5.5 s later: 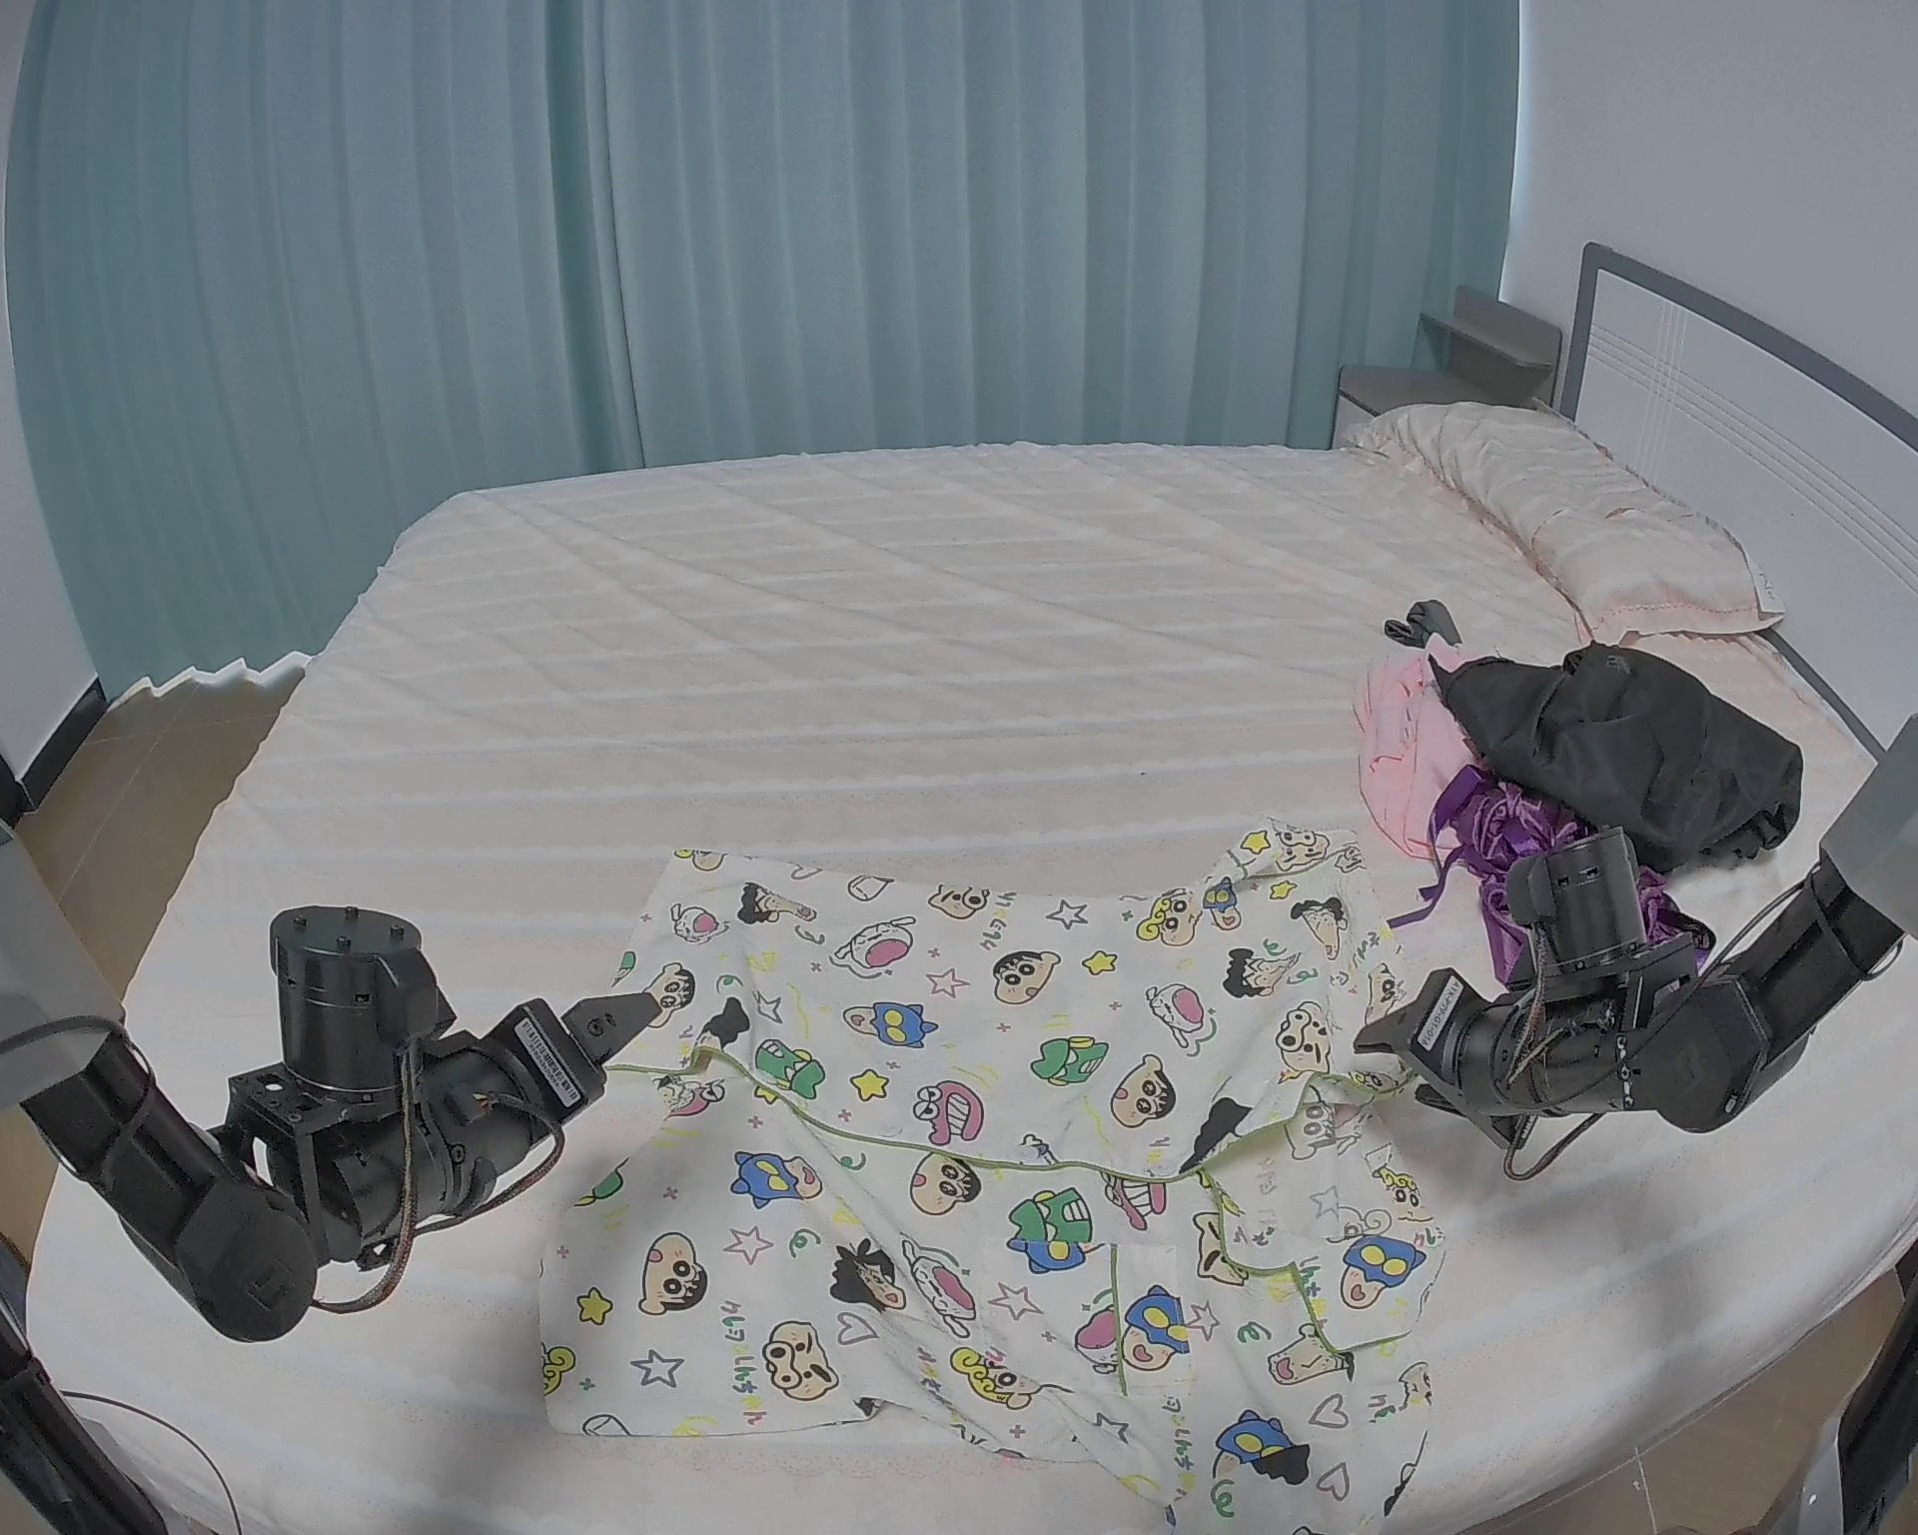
robot's right gripper: (1361, 1038)/(1422, 1093) (1395, 1020)/(1401, 1025) (1371, 957)/(1377, 963) (1332, 941)/(1339, 947) (1323, 868)/(1409, 956) (1381, 1002)/(1478, 1073) (1393, 1105)/(1498, 1144) (1379, 1121)/(1486, 1150) (1401, 1151)/(1407, 1152) (1438, 1139)/(1445, 1140) (1484, 1115)/(1491, 1116)

